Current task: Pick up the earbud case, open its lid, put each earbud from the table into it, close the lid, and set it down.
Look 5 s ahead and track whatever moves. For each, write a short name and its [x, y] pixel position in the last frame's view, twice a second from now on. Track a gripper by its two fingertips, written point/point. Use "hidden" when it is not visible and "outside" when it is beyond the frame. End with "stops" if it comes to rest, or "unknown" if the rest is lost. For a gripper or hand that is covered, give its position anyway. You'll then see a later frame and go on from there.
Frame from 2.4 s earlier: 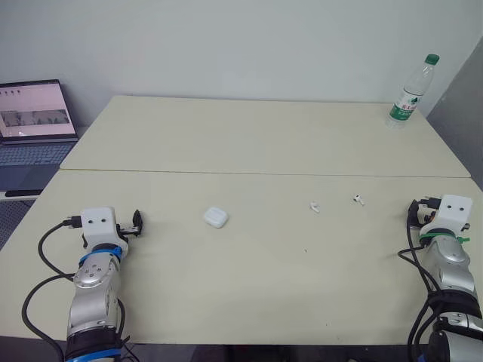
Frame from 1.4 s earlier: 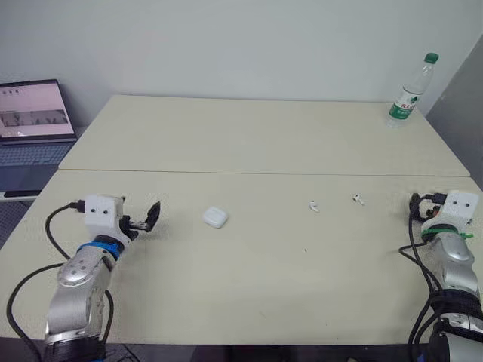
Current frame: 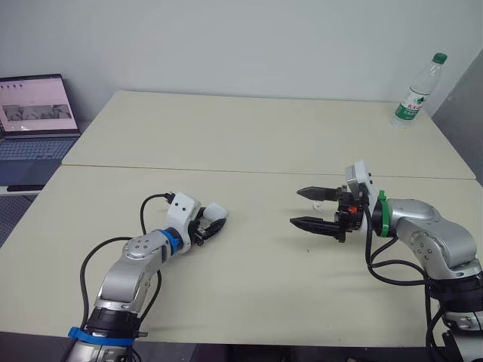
white earbud case: [215, 213] [230, 203] [246, 193] [258, 184] [258, 182] [259, 181] [259, 179] [260, 173] [265, 189] [253, 192] [251, 191]
left gripper: [204, 209]/[226, 219] [223, 195]/[238, 211] [243, 181]/[251, 204] [259, 170]/[260, 197] [258, 166]/[257, 196] [258, 164]/[256, 195] [258, 162]/[257, 194] [253, 173]/[257, 210] [241, 160]/[241, 197] [250, 180]/[246, 201] [249, 182]/[248, 197]
right gripper: [290, 220]/[297, 192] [272, 208]/[279, 186] [254, 195]/[260, 181] [240, 187]/[246, 178] [239, 192]/[246, 183] [239, 194]/[245, 186] [241, 190]/[247, 183] [243, 186]/[248, 179] [253, 198]/[259, 189] [244, 201]/[253, 192] [241, 200]/[251, 189]

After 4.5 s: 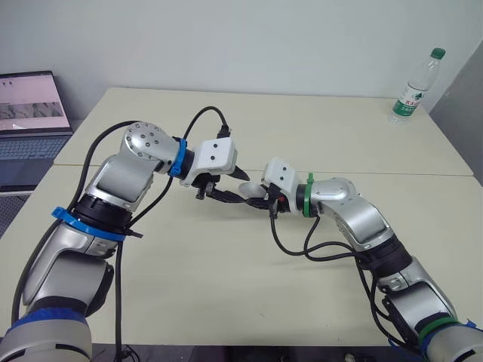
white earbud case: [253, 192] [251, 191] [257, 187] [263, 184] [265, 183] [264, 180] [250, 169] [225, 158] [228, 158] [229, 161] [235, 166]
white earbud: hidden hidden hidden [316, 204] [316, 204] [316, 204] [316, 204] [316, 204] [331, 208] [405, 227] [432, 246]
left gripper: [250, 180]/[246, 201] [249, 182]/[248, 197] [253, 181]/[257, 194] [257, 181]/[267, 192] [259, 181]/[270, 191] [259, 180]/[271, 189] [244, 172]/[257, 178] [220, 160]/[234, 164] [223, 160]/[237, 164] [225, 164]/[239, 167] [231, 170]/[244, 173]
right gripper: [244, 201]/[253, 192] [241, 200]/[251, 189] [260, 189]/[271, 168] [279, 177]/[291, 147] [272, 177]/[283, 146] [270, 173]/[282, 144] [288, 171]/[302, 149] [302, 208]/[321, 195] [322, 209]/[328, 203] [398, 232]/[398, 224] [428, 253]/[426, 241]

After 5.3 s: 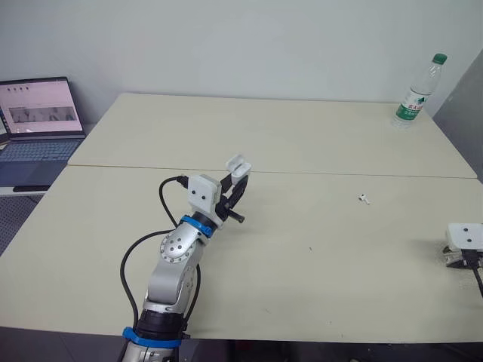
white earbud case: [239, 169] [239, 169] [239, 169] [238, 169] [237, 171] [238, 172] [244, 165] [253, 151] [254, 149] stops
white earbud: [448, 257] [450, 259] [452, 260] [453, 261] [450, 262] [417, 249] [339, 202] [246, 138] [249, 137] [252, 144] [251, 146]
left gripper: [235, 173]/[248, 176] [235, 173]/[248, 176] [235, 173]/[248, 176] [234, 173]/[248, 176] [234, 175]/[247, 177] [234, 176]/[248, 178] [241, 168]/[254, 171] [251, 154]/[263, 158] stops
right gripper: [446, 265]/[443, 251] [450, 268]/[444, 251] [454, 270]/[446, 252] [457, 272]/[446, 252] [454, 269]/[446, 256] [417, 254]/[414, 246] [336, 204]/[338, 197] [241, 135]/[248, 130] [245, 133]/[252, 128] [248, 143]/[255, 138] [244, 147]/[260, 139]

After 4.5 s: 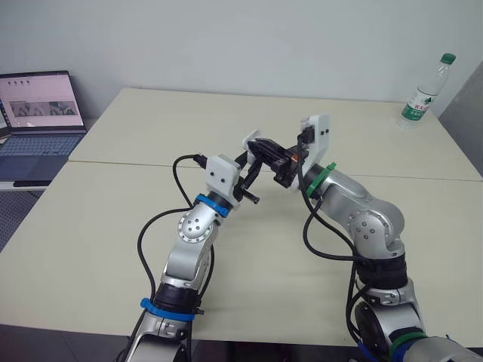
white earbud case: [254, 147] [253, 146] [252, 145] [245, 150] [238, 158] [241, 159] [243, 157] [247, 158] [250, 161] stops
white earbud: [252, 144] [251, 146] [250, 148] [244, 154] [237, 162] [240, 162] [241, 161] [245, 162] [249, 165] stops
white earbud: hidden hidden hidden hidden [368, 200] [368, 199] [389, 208] [440, 239] [459, 262] [454, 263] [452, 262]
left gripper: [251, 151]/[263, 155] [249, 150]/[262, 154] [247, 150]/[261, 153] [241, 155]/[255, 158] [234, 162]/[248, 165] [237, 162]/[250, 165] [238, 161]/[252, 164] [242, 162]/[256, 165] [246, 166]/[259, 168] stops
right gripper: [248, 143]/[255, 138] [244, 147]/[260, 139] [243, 149]/[267, 138] [294, 151]/[316, 138] [353, 184]/[374, 168] [358, 201]/[373, 189] [383, 211]/[389, 204] [439, 245]/[439, 236] [459, 268]/[456, 259] [454, 269]/[450, 259] [451, 267]/[448, 258]

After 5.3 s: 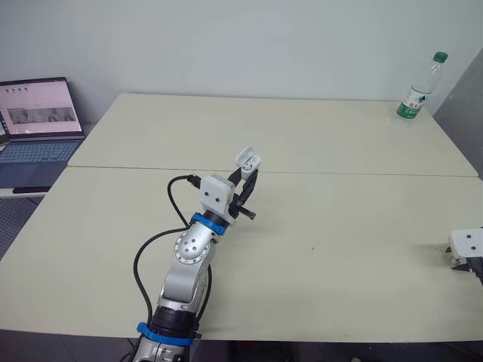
white earbud case: [248, 162] [248, 162] [248, 162] [248, 162] [248, 160] [254, 154] [260, 148] stops
white earbud: [247, 166] [247, 166] [247, 166] [246, 166] [247, 164] [253, 158] [259, 153] stops
white earbud: [454, 261] [455, 262] [456, 264] [448, 261] [389, 222] [276, 132] [266, 124] [266, 135] [266, 137] [268, 139] [267, 143]
left gripper: [244, 167]/[258, 169] [244, 167]/[258, 169] [244, 167]/[257, 169] [243, 167]/[257, 169] [244, 165]/[257, 167] [250, 158]/[264, 162] [255, 154]/[269, 157] stops
right gripper: [451, 268]/[445, 251] [452, 268]/[446, 252] [455, 270]/[449, 256] [447, 265]/[444, 256] [387, 225]/[388, 218] [271, 128]/[276, 122] [261, 119]/[268, 114] [261, 132]/[268, 126] [262, 134]/[268, 128] [264, 136]/[271, 130] [261, 138]/[273, 130]

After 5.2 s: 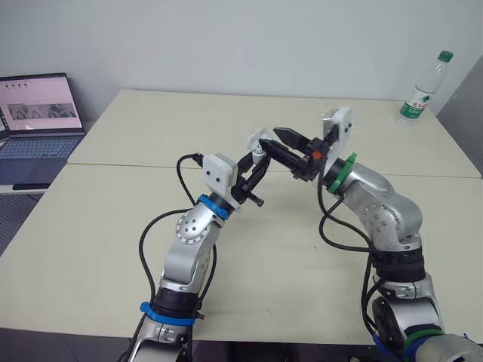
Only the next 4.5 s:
white earbud case: [260, 145] [274, 164] [285, 184] [284, 186] [288, 191] [280, 191] [277, 202] [273, 221] [266, 223] [273, 223]
white earbud: [258, 149] [272, 166] [282, 187] [282, 189] [288, 192] hidden hidden hidden hidden hidden
white earbud: [266, 145] [281, 161] [293, 182] [292, 184] [299, 189] hidden hidden hidden hidden hidden
left gripper: [256, 151]/[270, 155] [267, 167]/[282, 173] [277, 187]/[291, 195] [276, 189]/[290, 196] [279, 191]/[293, 199] [273, 190]/[287, 196] [273, 203]/[283, 207] [267, 220]/[272, 222] [228, 214]/[237, 220] [158, 189]/[183, 209]
right gripper: [259, 140]/[273, 129] [300, 141]/[304, 138] [277, 160]/[280, 157] [280, 165]/[283, 162] [282, 176]/[285, 172] [289, 176]/[293, 171] [299, 197]/[303, 180] [305, 232]/[312, 199] [308, 225]/[316, 194] [315, 225]/[321, 193]

